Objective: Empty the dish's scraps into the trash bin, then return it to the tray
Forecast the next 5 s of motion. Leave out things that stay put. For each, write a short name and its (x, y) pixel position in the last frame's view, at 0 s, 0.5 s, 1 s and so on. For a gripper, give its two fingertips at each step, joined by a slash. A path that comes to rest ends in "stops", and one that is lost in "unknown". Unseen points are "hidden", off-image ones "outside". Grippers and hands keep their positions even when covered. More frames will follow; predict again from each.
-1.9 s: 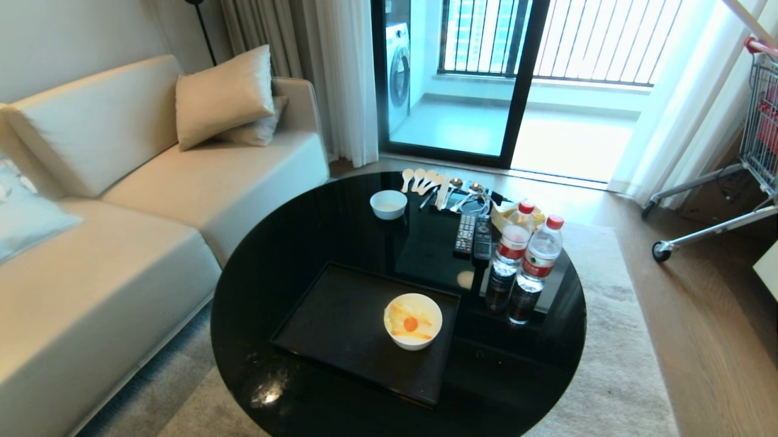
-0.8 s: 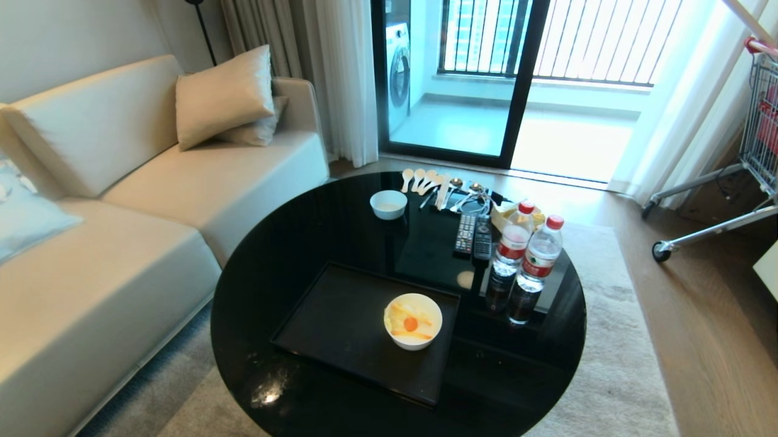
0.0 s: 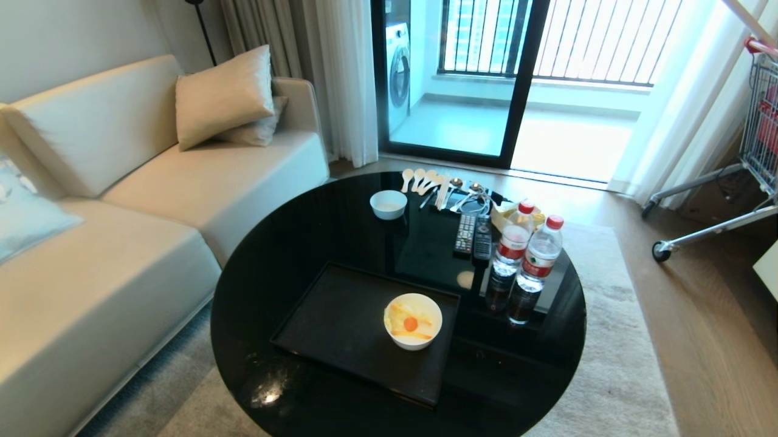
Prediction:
robot's right gripper: outside (755, 303)/(756, 302) (583, 302)/(584, 300) (488, 293)/(489, 292) (458, 296)/(459, 296) (445, 325)/(447, 325) (421, 326)/(446, 327) (406, 316)/(448, 319) (415, 311)/(462, 313) (421, 309)/(468, 312) (426, 314)/(466, 316)

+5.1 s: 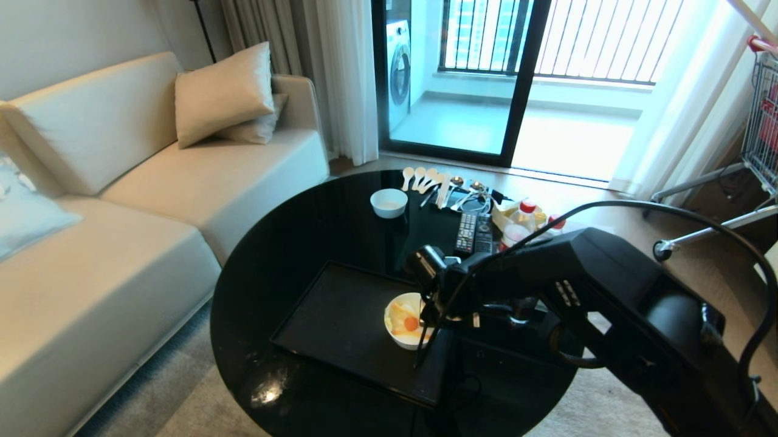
white bowl with food scraps: (413, 320) (419, 320) (420, 319) (434, 312) (448, 304) (497, 307) (576, 323) (652, 373) (681, 398) (689, 404) (697, 411)
robot's right gripper: (430, 316)/(462, 317) (444, 321)/(445, 321) (443, 321)/(445, 321) (450, 311)/(451, 311) (477, 303)/(478, 303) (535, 310)/(536, 310) (624, 334)/(626, 335) (703, 393)/(706, 394) (731, 424)/(734, 426) (744, 436)/(746, 436) outside

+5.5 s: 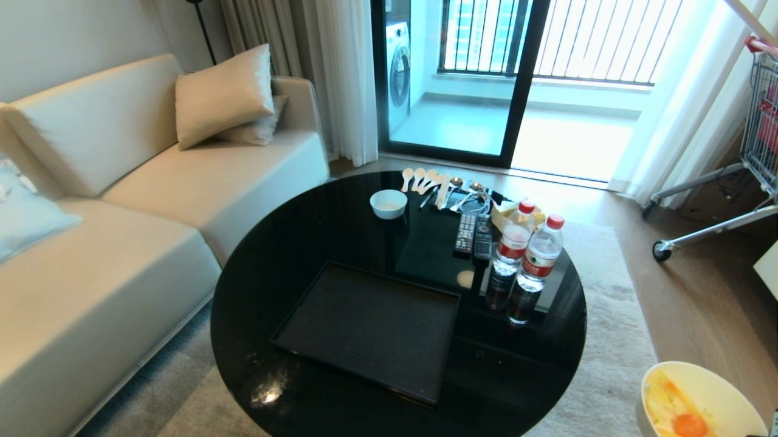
white bowl with food scraps: (704, 416) (704, 416) (703, 417) (702, 418) (700, 419) (699, 420) (698, 422) (695, 423) stops

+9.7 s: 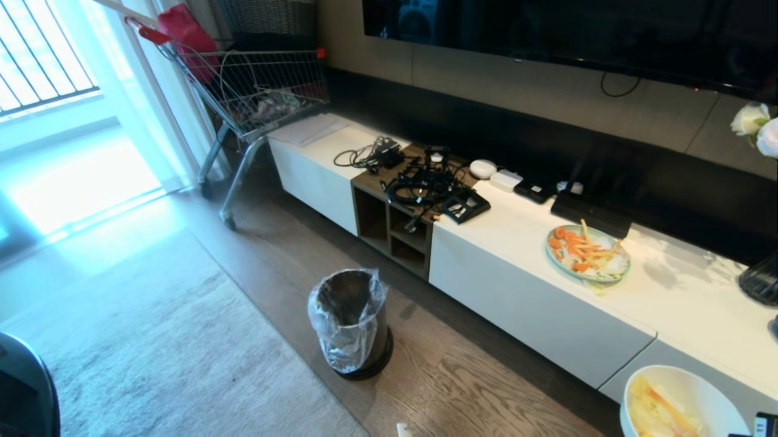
white bowl with food scraps: (684, 420) (682, 418) (682, 417) (682, 416) (682, 408) (682, 398) (682, 387) (666, 312) (664, 292) (664, 286) (662, 282)
robot's right gripper: outside outside outside outside outside (736, 436)/outside (735, 408)/(737, 409) (714, 324)/(716, 325) (713, 294)/(715, 295) stops

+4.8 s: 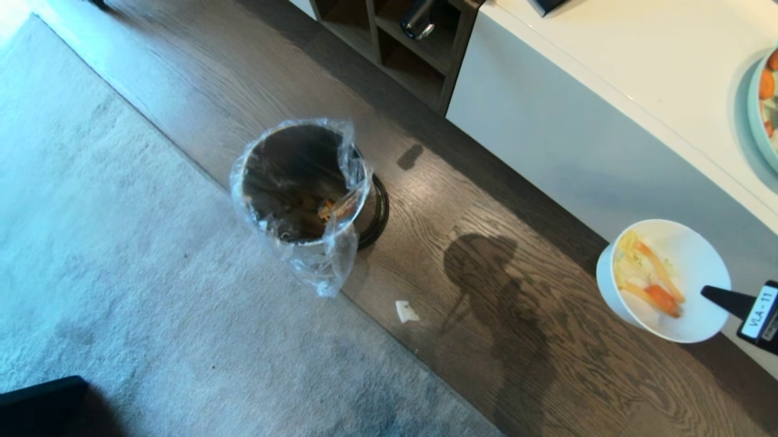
white bowl with food scraps: (664, 282) (659, 283) (621, 252) (533, 205) (429, 188) (361, 180) (323, 142) (279, 147) (256, 187) (252, 199) (261, 191)
robot's right gripper: (711, 294)/(713, 295) (711, 295)/(712, 296) (678, 269)/(680, 269) (575, 197)/(576, 198) (456, 188)/(458, 187) (401, 171)/(403, 170) (368, 126)/(370, 125) (337, 124)/(340, 123) (305, 150)/(307, 147) (291, 169)/(294, 167) (325, 155)/(327, 154)

